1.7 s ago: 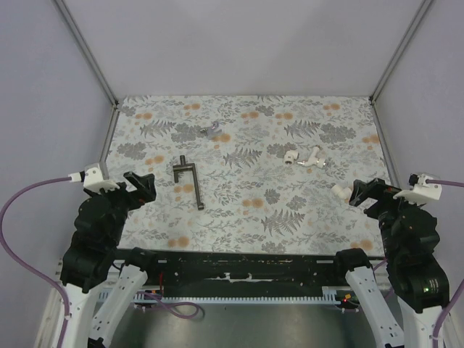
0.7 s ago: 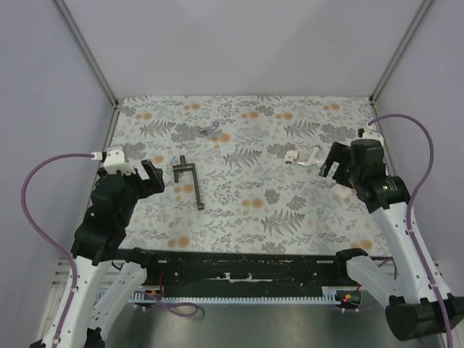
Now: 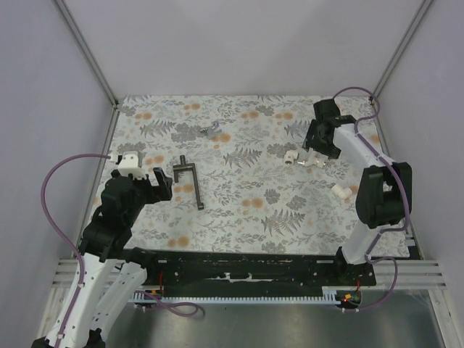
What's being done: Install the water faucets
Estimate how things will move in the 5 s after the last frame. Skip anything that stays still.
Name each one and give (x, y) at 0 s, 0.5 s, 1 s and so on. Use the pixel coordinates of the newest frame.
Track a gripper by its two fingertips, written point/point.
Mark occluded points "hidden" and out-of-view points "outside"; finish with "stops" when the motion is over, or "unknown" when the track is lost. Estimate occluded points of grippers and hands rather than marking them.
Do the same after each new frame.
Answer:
white faucet with chrome knob: (312, 159) (312, 159) (313, 161) (294, 167) (265, 173) (248, 187) (247, 186) (241, 177) (235, 162) (240, 159) (244, 159)
robot's left gripper: (144, 180)/(170, 178) (148, 182)/(174, 181) (160, 183)/(184, 183) (186, 178)/(204, 176) (216, 164)/(230, 161) (231, 173)/(244, 169) (239, 176)/(242, 175) (225, 172)/(227, 172) (216, 160)/(218, 160) (223, 154)/(223, 155) (225, 155)/(226, 156)
robot's right gripper: (310, 151)/(330, 158) (312, 150)/(322, 153) (312, 156)/(316, 156) (299, 155)/(303, 155) (250, 175)/(253, 172) (240, 184)/(242, 180) (239, 184)/(242, 180) (227, 182)/(242, 167) (237, 172)/(250, 163) (234, 167)/(238, 161) (236, 163)/(237, 160)

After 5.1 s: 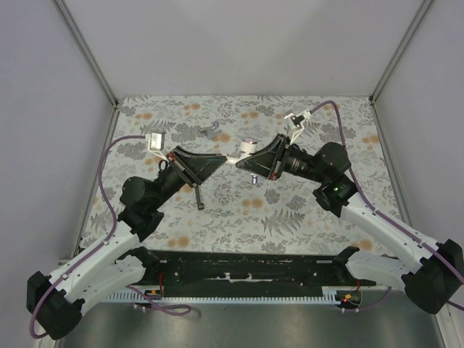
white faucet with chrome knob: (245, 159) (287, 162) (322, 167) (338, 172) (338, 176) (335, 178) (326, 185) (323, 188) (321, 189) (318, 190) (315, 191)
white elbow pipe fitting: hidden hidden (291, 157) (291, 157) hidden hidden hidden hidden (230, 196) stops
robot's left gripper: (225, 155)/(226, 156) (229, 154)/(242, 152) (257, 149)/(277, 148) (277, 153)/(295, 154) (284, 158)/(292, 159) (251, 173)/(259, 173) (219, 197)/(227, 195) (224, 204)/(240, 198) (223, 198)/(242, 190) (219, 185)/(239, 184) (219, 187)/(234, 189)
robot's right gripper: (238, 162)/(238, 161) (272, 164)/(276, 162) (320, 167)/(326, 166) (332, 176)/(339, 176) (332, 182)/(339, 181) (330, 184)/(337, 183) (321, 190)/(327, 189) (318, 192)/(324, 190) (318, 193)/(324, 191) (312, 195)/(318, 193) (311, 196)/(317, 194)

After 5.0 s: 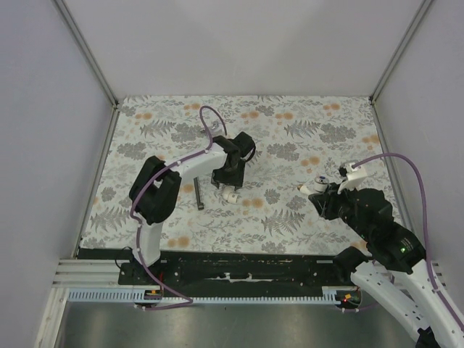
white faucet with chrome knob: (315, 191) (312, 190) (297, 189) (268, 170) (244, 153) (240, 149) (242, 143) stops
white elbow pipe fitting: (230, 196) (227, 195) (219, 179) (208, 163) (203, 151) (210, 148) (212, 146) stops
robot's left gripper: (219, 187)/(234, 189) (224, 196)/(233, 197) (215, 186)/(224, 186) (192, 152)/(201, 149) (190, 141)/(200, 138) (198, 137)/(209, 135) (197, 135)/(208, 134) (203, 136)/(214, 134) (203, 137)/(213, 135) stops
robot's right gripper: (311, 196)/(317, 194) (311, 195)/(317, 194) (301, 196)/(306, 193) (262, 174)/(265, 171) (242, 156)/(244, 150) (242, 155)/(244, 149) (245, 147)/(248, 140) (242, 147)/(244, 140) (242, 148)/(244, 141) stops

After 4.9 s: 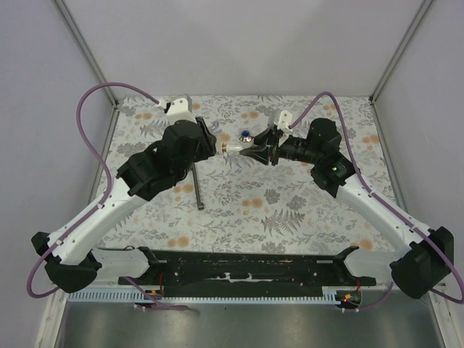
white faucet with chrome knob: (239, 145) (239, 146) (239, 146) (239, 148) (237, 151) (234, 153) (233, 151) (238, 148) stops
white elbow pipe fitting: (215, 148) (213, 149) (213, 148) (211, 147) (208, 148) (202, 150) (201, 147) (210, 145) stops
robot's left gripper: (204, 140)/(214, 138) (203, 140)/(213, 138) (202, 139)/(212, 136) (200, 137)/(211, 135) (198, 139)/(209, 138) (195, 144)/(206, 144) (192, 147)/(217, 152) (187, 134)/(216, 132) (198, 152)/(220, 142) (200, 156)/(215, 139) (211, 146)/(215, 139)
robot's right gripper: (241, 150)/(243, 144) (239, 150)/(241, 144) (238, 150)/(240, 146) (236, 149)/(238, 148) (233, 151)/(235, 152) (229, 154)/(230, 156) (228, 154)/(229, 157) (236, 149)/(239, 149) (239, 148)/(242, 144) stops

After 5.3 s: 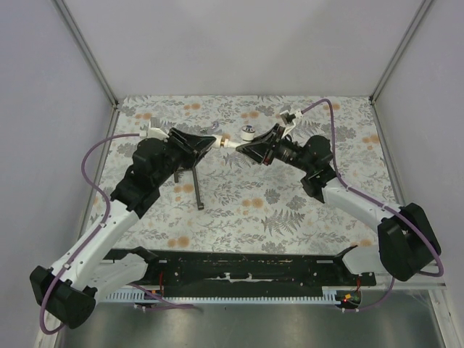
white faucet with chrome knob: (241, 144) (240, 140) (234, 141) (226, 136) (234, 142) (238, 140) (235, 140) (232, 146) (228, 152) (218, 151) (220, 155)
white elbow pipe fitting: (212, 141) (209, 136) (203, 135) (196, 132) (206, 137) (210, 135) (207, 133) (204, 132) (203, 135) (197, 136) (200, 138)
robot's left gripper: (211, 144)/(213, 138) (209, 137)/(212, 134) (198, 136)/(202, 135) (192, 133)/(196, 128) (204, 140)/(207, 132) (210, 139)/(212, 131) (206, 132)/(209, 126) (200, 128)/(204, 127) (195, 132)/(201, 132) (189, 135)/(196, 130) (194, 140)/(200, 134)
robot's right gripper: (238, 146)/(240, 143) (237, 138)/(236, 140) (249, 123)/(245, 136) (256, 137)/(269, 124) (252, 161)/(262, 137) (244, 155)/(249, 139) (241, 140)/(243, 136) (235, 137)/(235, 138) (244, 133)/(244, 140) (251, 146)/(264, 131) (233, 175)/(241, 148)

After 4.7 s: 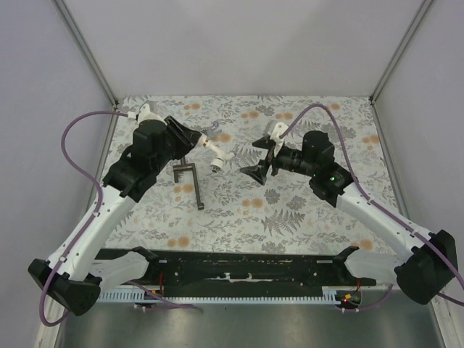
white faucet with chrome knob: (218, 154) (222, 155) (221, 156) (227, 138) (217, 136) (218, 147) (224, 153) (227, 151) (233, 143) (239, 144) (244, 147)
white elbow pipe fitting: (198, 138) (202, 138) (203, 138) (197, 133) (187, 128) (192, 134) (199, 139) (201, 137) (206, 134) (211, 139) (215, 141)
robot's left gripper: (192, 139)/(198, 133) (197, 139)/(204, 133) (198, 136)/(204, 130) (194, 132)/(198, 131) (184, 128)/(189, 127) (185, 132)/(191, 126) (194, 141)/(199, 134) (197, 137)/(202, 131) (203, 135)/(210, 138) (194, 131)/(212, 152) (204, 129)/(219, 149)
robot's right gripper: (241, 168)/(252, 144) (229, 173)/(235, 147) (223, 165)/(226, 157) (224, 146)/(226, 145) (231, 138)/(237, 142) (237, 159)/(251, 136) (225, 170)/(236, 144) (222, 157)/(228, 147) (228, 148)/(228, 145) (239, 149)/(239, 146) (243, 157)/(244, 152)

